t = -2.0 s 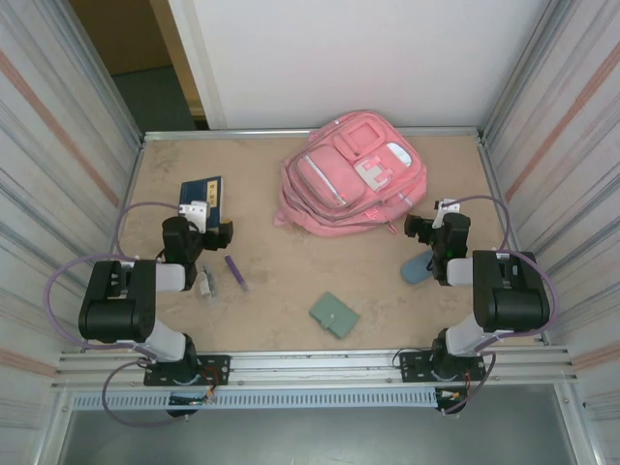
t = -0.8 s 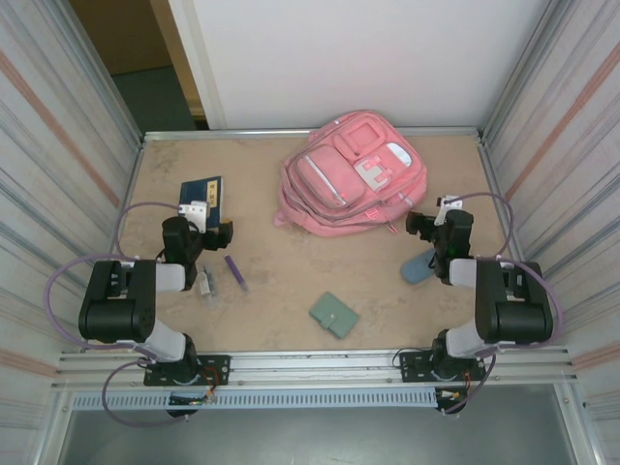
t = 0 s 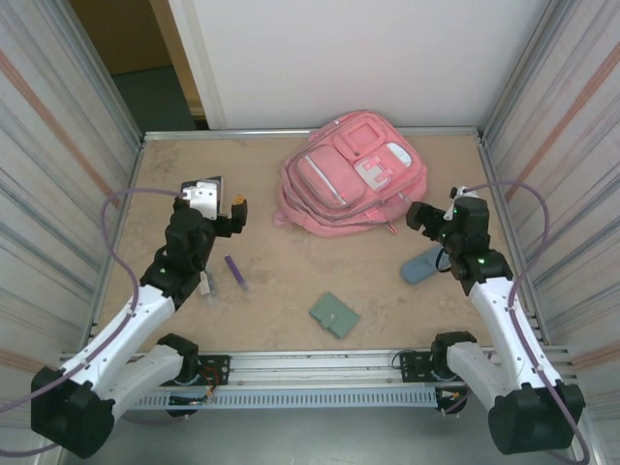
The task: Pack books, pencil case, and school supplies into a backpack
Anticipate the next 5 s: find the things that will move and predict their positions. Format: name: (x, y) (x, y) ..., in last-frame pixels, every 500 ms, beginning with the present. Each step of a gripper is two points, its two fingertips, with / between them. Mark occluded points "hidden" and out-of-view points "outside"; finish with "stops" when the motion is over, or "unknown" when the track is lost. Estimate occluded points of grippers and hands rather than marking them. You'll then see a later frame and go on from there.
pink backpack: (353, 176) (353, 176) (353, 176) (353, 176) (350, 177) (346, 177) (344, 177) (341, 179) stops
robot's left gripper: (196, 191)/(235, 194) (212, 206)/(246, 203) (260, 199)/(277, 195) (275, 206)/(288, 202) (280, 207)/(286, 205) (284, 195)/(285, 195) (291, 182)/(292, 182) stops
robot's right gripper: (417, 205)/(448, 217) (384, 231)/(408, 235) (389, 226)/(412, 232) (385, 231)/(408, 236) (381, 236)/(404, 240) (375, 240)/(390, 240) (373, 233)/(389, 233) (376, 229)/(386, 230) (375, 230)/(385, 231) (379, 228)/(391, 229) (379, 231)/(393, 232)

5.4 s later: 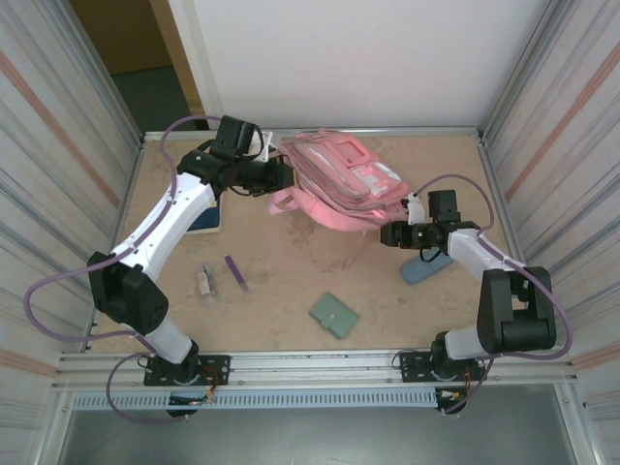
pink backpack: (340, 182) (341, 182) (341, 182) (341, 182) (341, 182) (344, 185) (350, 192) (353, 201) stops
robot's left gripper: (295, 179)/(296, 179) (295, 179)/(296, 179) (295, 179)/(296, 179) (295, 179)/(296, 179) (296, 179)/(297, 179) (296, 182)/(296, 182) (297, 193)/(297, 193) (291, 211)/(292, 210) (267, 227)/(279, 221) (302, 247)/(315, 248) (317, 260)/(327, 263)
robot's right gripper: (381, 234)/(393, 234) (384, 233)/(392, 234) (384, 233)/(389, 234) (380, 237)/(385, 238) (376, 236)/(380, 237) (377, 239)/(378, 239) (357, 254)/(358, 254) (328, 262)/(329, 262) (311, 264)/(321, 260) (348, 238)/(363, 233) (370, 236)/(386, 233)

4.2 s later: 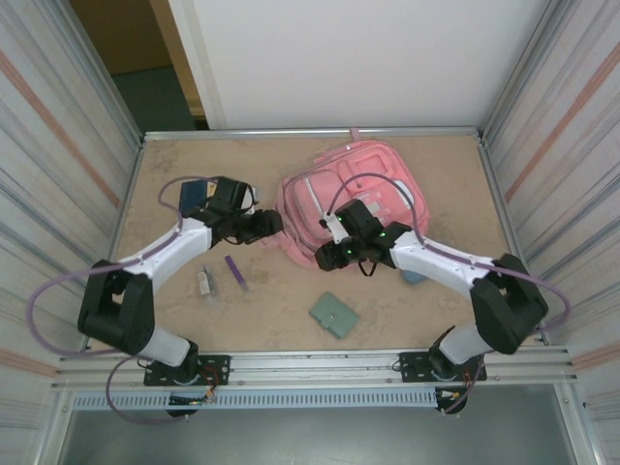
robot's left gripper: (269, 229)/(283, 224) (314, 258)/(325, 261) (320, 257)/(329, 260) (325, 257)/(332, 259) (332, 248)/(332, 248) (335, 246)/(335, 246) (330, 254)/(332, 255) (329, 254)/(339, 256) (297, 244)/(308, 243) (302, 253)/(314, 252) (311, 252)/(323, 251)
robot's right gripper: (319, 256)/(331, 250) (365, 233)/(380, 230) (370, 235)/(386, 232) (371, 234)/(387, 231) (369, 236)/(385, 234) (366, 223)/(384, 221) (352, 252)/(369, 250) (358, 245)/(372, 247) (349, 255)/(358, 241) (356, 252)/(359, 242) (350, 248)/(351, 246)

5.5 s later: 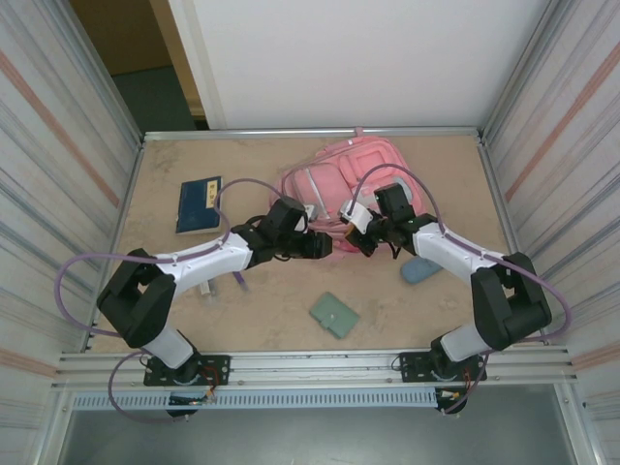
robot's left gripper: (321, 244)/(333, 244) (327, 242)/(342, 246) (316, 235)/(335, 239) (313, 252)/(330, 256) (326, 249)/(341, 257) (323, 249)/(332, 256) (321, 252)/(322, 253) stops
robot's right gripper: (347, 232)/(347, 232) (343, 228)/(343, 228) (337, 226)/(338, 225) (341, 243)/(346, 235) (369, 225)/(376, 219) (373, 220)/(379, 214) (373, 220)/(379, 214) (371, 224)/(377, 218) (369, 228)/(375, 223) stops

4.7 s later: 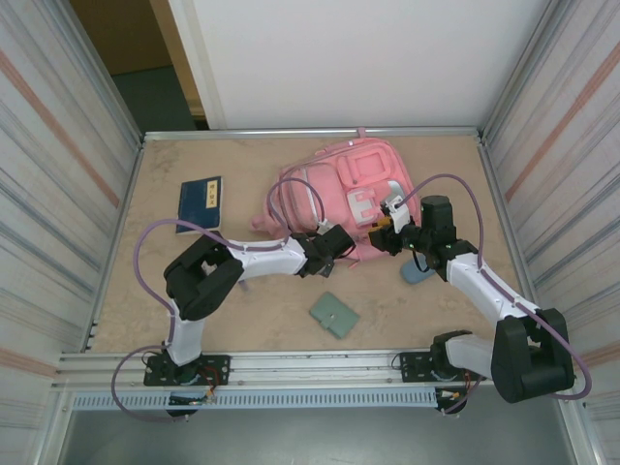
pink backpack: (342, 200) (342, 200) (345, 201) (351, 201) (353, 201) (355, 201) (357, 201) stops
robot's left gripper: (314, 251)/(321, 255) (317, 252)/(321, 254) (321, 251)/(324, 252) (326, 256)/(328, 256) (328, 258)/(329, 258) (328, 259)/(330, 258) (319, 247)/(320, 246) (337, 253)/(346, 253) (336, 259)/(348, 264) stops
robot's right gripper: (368, 229)/(374, 223) (368, 229)/(374, 223) (365, 222)/(373, 219) (350, 243)/(361, 247) (332, 258)/(345, 272) (332, 247)/(339, 265) (342, 252)/(342, 254) (348, 247)/(352, 256) (370, 231)/(377, 246) (387, 228)/(394, 243) (389, 227)/(396, 242)

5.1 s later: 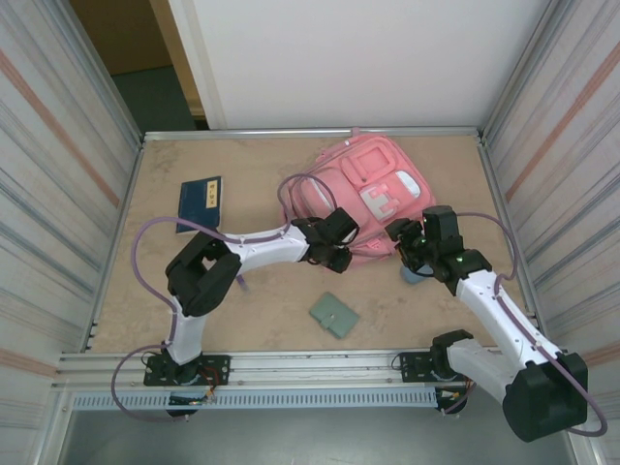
robot's left gripper: (337, 255)/(346, 259) (343, 256)/(343, 256) (339, 245)/(339, 246) (333, 258)/(333, 258) (332, 256)/(340, 257) (330, 254)/(342, 256) (338, 254)/(346, 256) (343, 254)/(343, 254) (347, 256)/(347, 256) (337, 253)/(337, 253) (292, 233)/(292, 233)
robot's right gripper: (390, 227)/(397, 243) (393, 227)/(400, 243) (383, 235)/(395, 246) (344, 244)/(359, 251) (348, 240)/(360, 251) (356, 237)/(367, 248) (357, 236)/(368, 247) (359, 235)/(371, 247) (360, 242)/(371, 258) (355, 246)/(356, 248) (364, 240)/(365, 240)

